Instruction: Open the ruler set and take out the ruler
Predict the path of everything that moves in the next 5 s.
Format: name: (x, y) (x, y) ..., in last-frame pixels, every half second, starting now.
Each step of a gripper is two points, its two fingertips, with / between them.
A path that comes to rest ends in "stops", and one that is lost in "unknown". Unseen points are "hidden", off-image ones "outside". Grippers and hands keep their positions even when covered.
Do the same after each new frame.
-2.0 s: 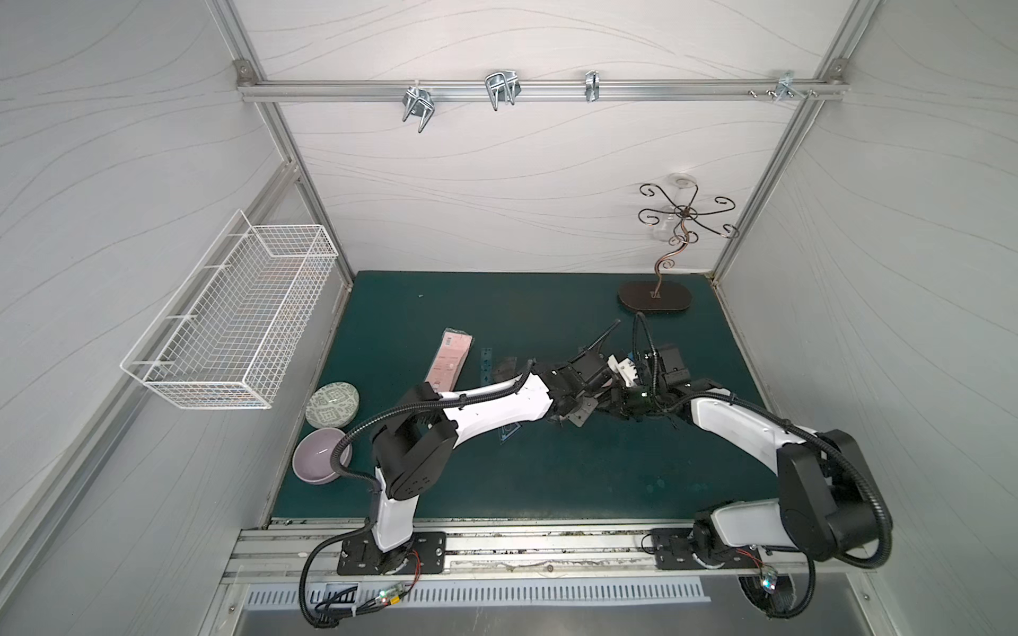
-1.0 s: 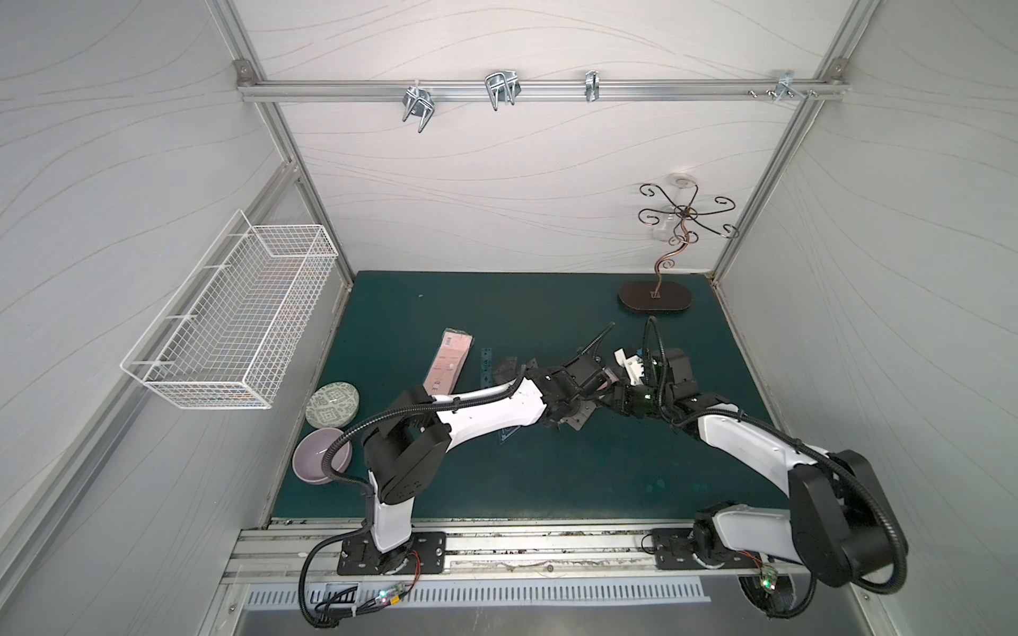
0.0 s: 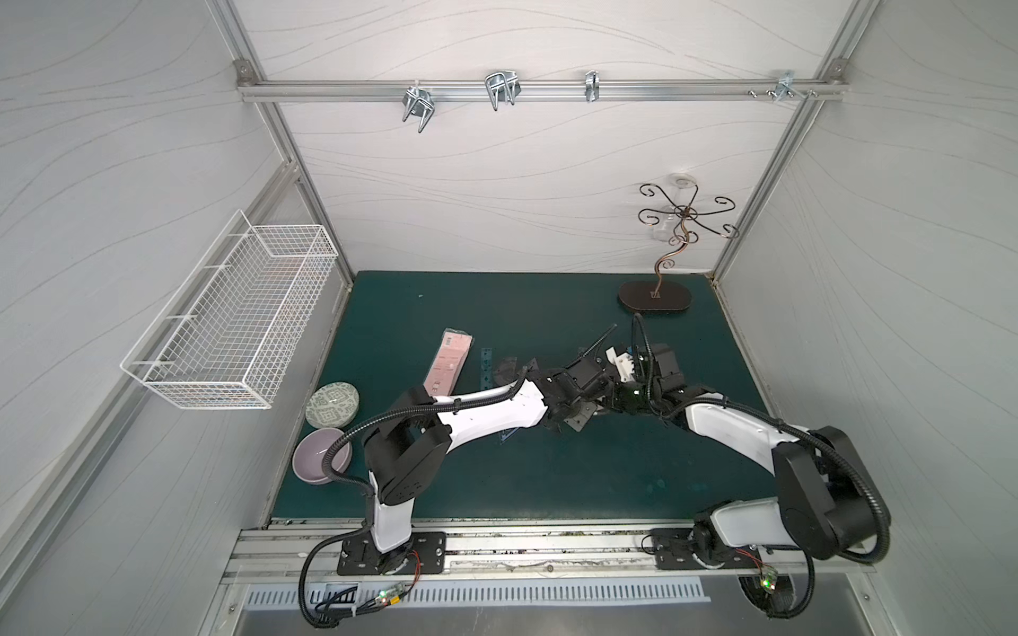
left gripper: (608, 394)/(601, 386) (608, 395)/(601, 387) (605, 398)/(599, 391) (601, 403)/(594, 395) (599, 404)/(593, 396) (598, 405)/(592, 397) (597, 405)/(591, 397) (597, 405)/(590, 397) (593, 405)/(587, 397) (588, 404)/(581, 396) (585, 404)/(577, 397)

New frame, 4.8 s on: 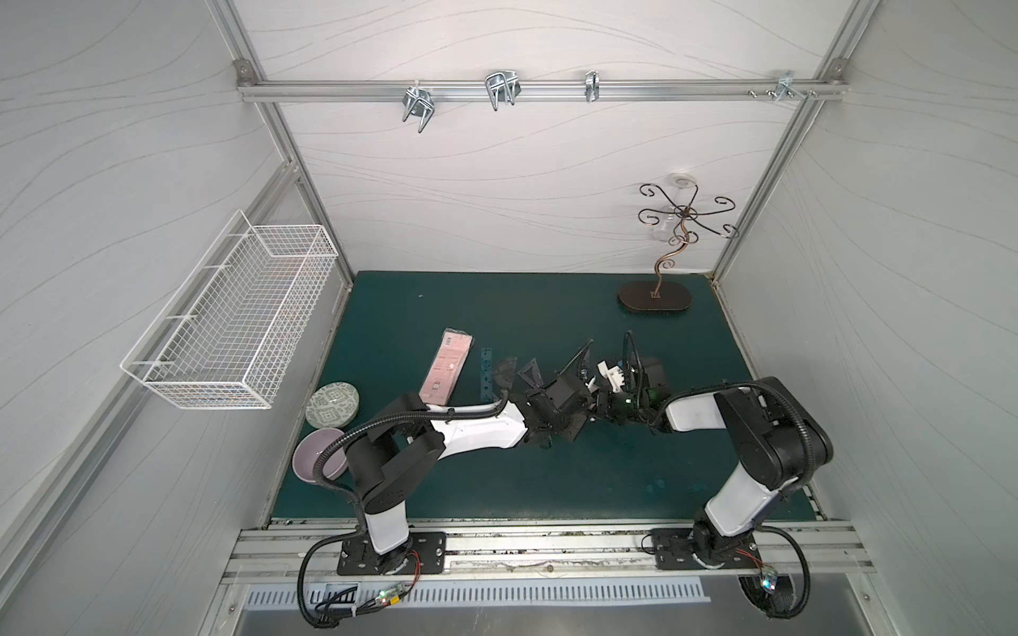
left gripper: (585, 404)/(577, 396) (584, 405)/(576, 397) (587, 401)/(579, 393) (590, 397)/(582, 389) (586, 399)/(578, 391) (581, 402)/(573, 394) (549, 408)/(546, 396) (548, 410)/(547, 397) (552, 408)/(551, 396) stops
right gripper: (581, 409)/(581, 401) (584, 407)/(584, 399) (590, 398)/(592, 389) (597, 390)/(600, 379) (590, 396)/(591, 386) (579, 405)/(579, 397) (575, 403)/(575, 396) (570, 402)/(570, 396) (568, 405)/(568, 398) stops

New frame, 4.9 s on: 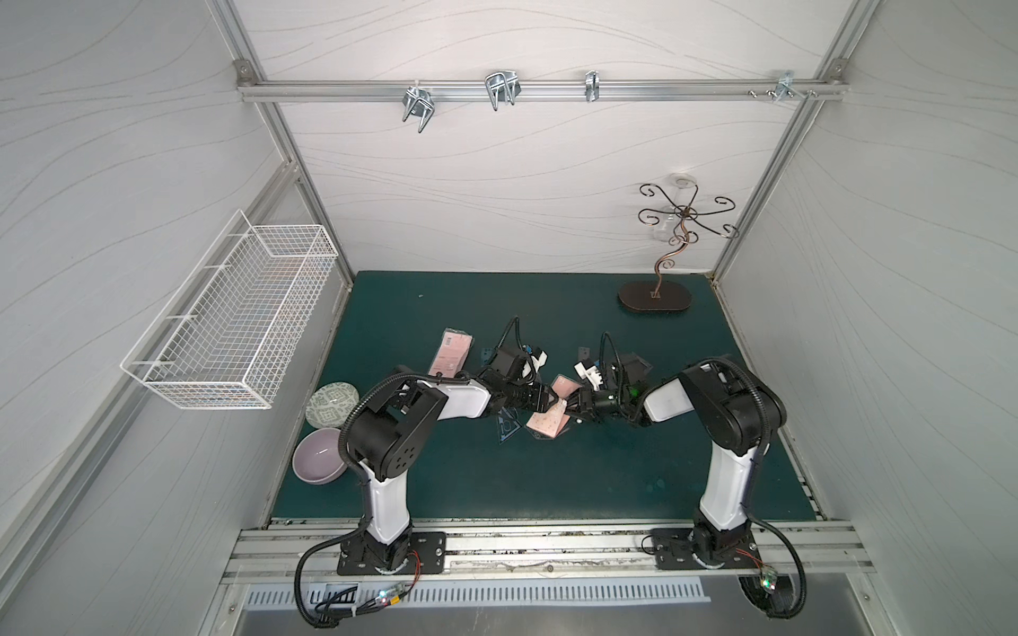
pink ruler set pouch: (553, 407) (550, 403) (551, 404) (566, 397) (555, 394) (549, 396) (565, 403) (577, 412) (562, 412) (572, 419) (574, 420)
translucent purple triangle ruler: hidden hidden hidden hidden hidden hidden (583, 407) (599, 411) (587, 405) (599, 393) (622, 390)
left gripper: (557, 402)/(555, 393) (555, 397)/(554, 389) (554, 397)/(552, 389) (546, 402)/(546, 394) (546, 391)/(546, 383) (547, 386)/(547, 378) (532, 391)/(530, 384) (526, 392)/(524, 384) (524, 388)/(522, 380) (516, 385)/(515, 377) (505, 382)/(503, 373)
right gripper: (565, 412)/(565, 404) (559, 408)/(559, 400) (563, 406)/(563, 398) (576, 402)/(576, 396) (573, 393)/(573, 386) (576, 392)/(577, 384) (593, 396)/(593, 390) (610, 402)/(608, 395) (598, 398)/(597, 393) (602, 391)/(600, 386) (632, 388)/(631, 382)

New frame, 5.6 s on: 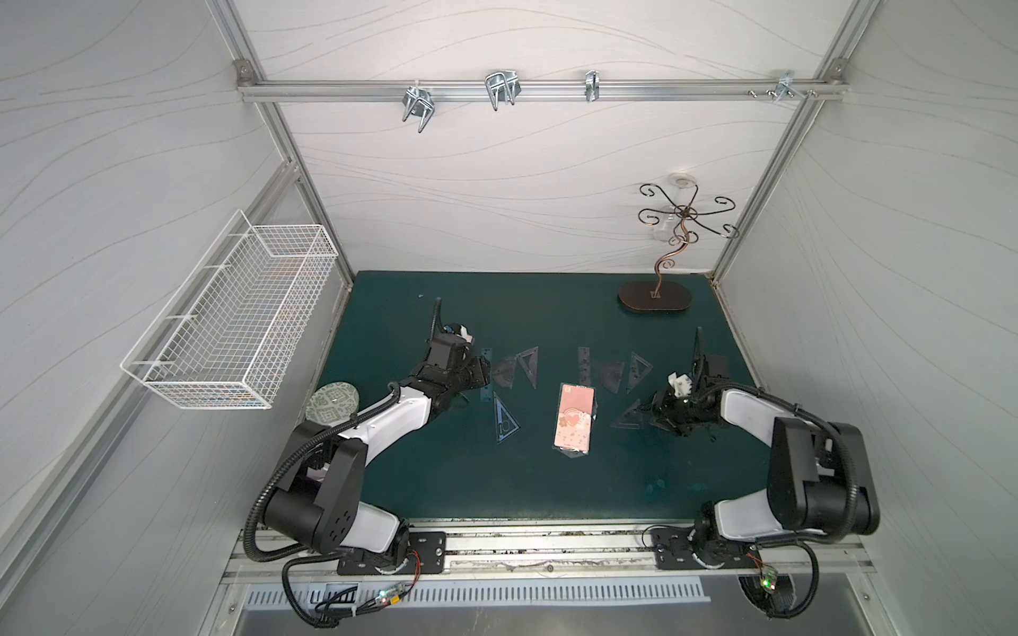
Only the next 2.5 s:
left gripper: (488, 378)/(485, 367) (489, 380)/(486, 367) (486, 381)/(483, 368) (457, 380)/(437, 375) (423, 385)/(380, 389) (431, 369)/(390, 369)
right gripper: (639, 413)/(641, 405) (595, 393)/(595, 386) (574, 404)/(574, 398) (598, 393)/(598, 383) (645, 387)/(648, 372) (643, 375)/(647, 361)

